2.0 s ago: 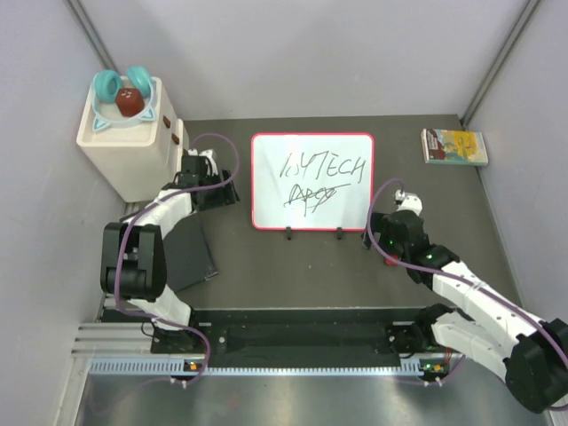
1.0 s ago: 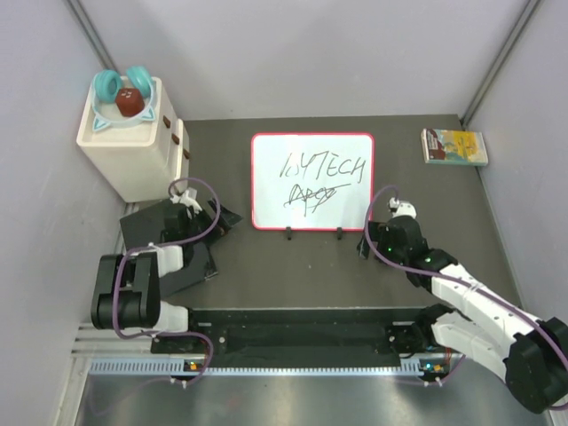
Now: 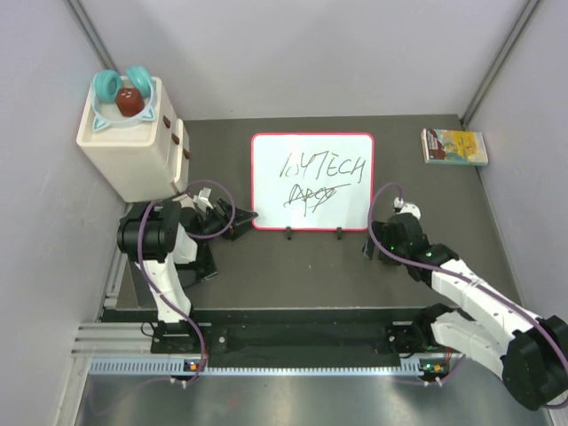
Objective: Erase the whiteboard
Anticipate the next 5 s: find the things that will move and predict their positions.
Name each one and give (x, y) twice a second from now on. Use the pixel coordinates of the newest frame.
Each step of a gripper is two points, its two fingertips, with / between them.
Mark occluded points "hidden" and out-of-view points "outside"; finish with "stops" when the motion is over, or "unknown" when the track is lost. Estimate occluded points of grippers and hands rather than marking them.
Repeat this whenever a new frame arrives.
red eraser: hidden (392, 254) (392, 254) (392, 254) (391, 249) (382, 230) (358, 219) (339, 205) (325, 196) (316, 195) (290, 197)
robot's left gripper: (253, 223)/(256, 214) (255, 217)/(257, 210) (262, 217)/(264, 211) (262, 217)/(264, 211) (263, 216)/(264, 212) (263, 216)/(264, 214) (265, 222)/(266, 220) (268, 235)/(270, 232) stops
robot's right gripper: (365, 248)/(395, 253) (380, 243)/(407, 253) (380, 246)/(407, 256) (386, 256)/(402, 261) (392, 253)/(396, 255) (383, 234)/(387, 236) (361, 225)/(365, 225) (338, 211)/(342, 211) (323, 201)/(327, 201) (319, 199)/(322, 198) (290, 202)/(294, 201)

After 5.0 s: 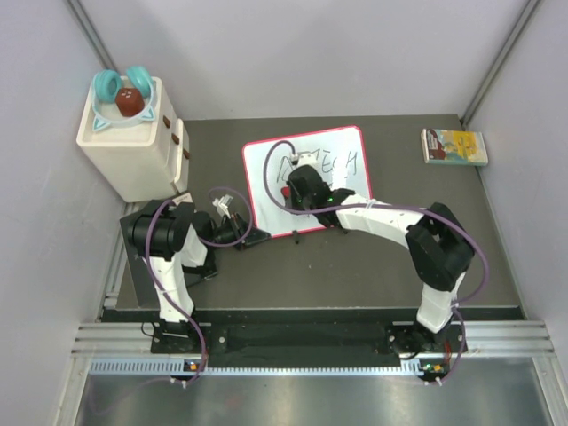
red eraser: (289, 197) (285, 203) hidden hidden (295, 199) (345, 178) (333, 179) (295, 179) (282, 167) (311, 166) hidden
robot's right gripper: (290, 202)/(294, 202) (304, 209)/(308, 209) (324, 218)/(328, 218) (277, 216)/(281, 216) (295, 202)/(299, 202) (347, 183)/(351, 184) (335, 184)/(339, 184) (295, 183)/(299, 182) (279, 172)/(283, 171) (331, 167)/(336, 167) (353, 168)/(357, 168)

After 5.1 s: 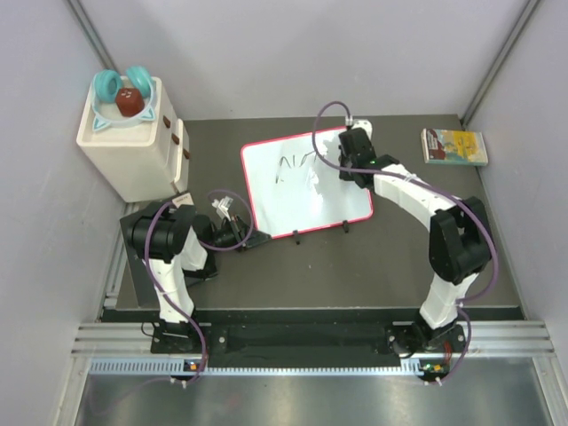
red eraser: hidden (289, 179) (262, 183) (283, 173) hidden hidden (353, 163) (349, 152) (347, 135) (349, 143) (351, 146)
robot's right gripper: (345, 172)/(349, 172) (296, 185)/(300, 184) (265, 188)/(269, 186) (310, 173)/(315, 173) (356, 174)/(360, 174) (358, 174)/(362, 174) (353, 167)/(357, 167) (351, 162)/(355, 162) (346, 136)/(351, 136) (348, 143)/(352, 143) (352, 154)/(356, 153)

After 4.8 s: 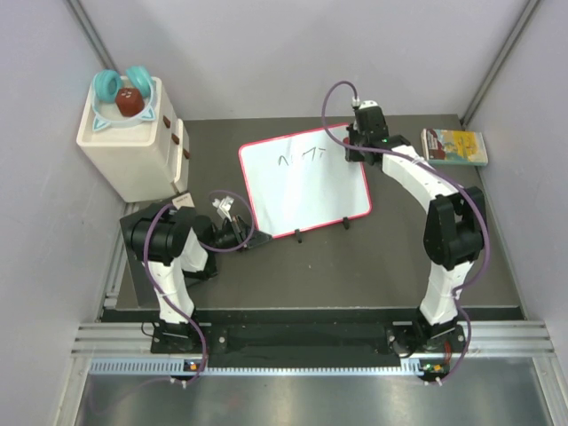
red eraser: (351, 148) (350, 141) (306, 150) hidden hidden hidden hidden hidden hidden (362, 221) (350, 248)
robot's right gripper: (352, 154)/(356, 154) (348, 146)/(352, 146) (305, 155)/(309, 154) (275, 163)/(279, 162) (325, 165)/(329, 164) (335, 156)/(339, 155) (295, 165)/(299, 164) (324, 166)/(328, 165) (354, 190)/(358, 190) (364, 217)/(369, 217) (346, 253)/(373, 253)

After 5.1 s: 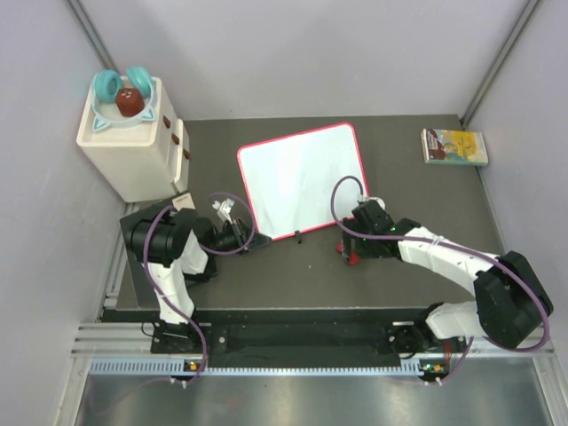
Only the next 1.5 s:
robot's left gripper: (271, 240)/(271, 239) (267, 242)/(273, 239) (256, 247)/(266, 243) (210, 206)/(233, 198)
robot's right gripper: (345, 253)/(373, 252) (346, 258)/(374, 258) (349, 249)/(380, 250) (359, 243)/(391, 245)

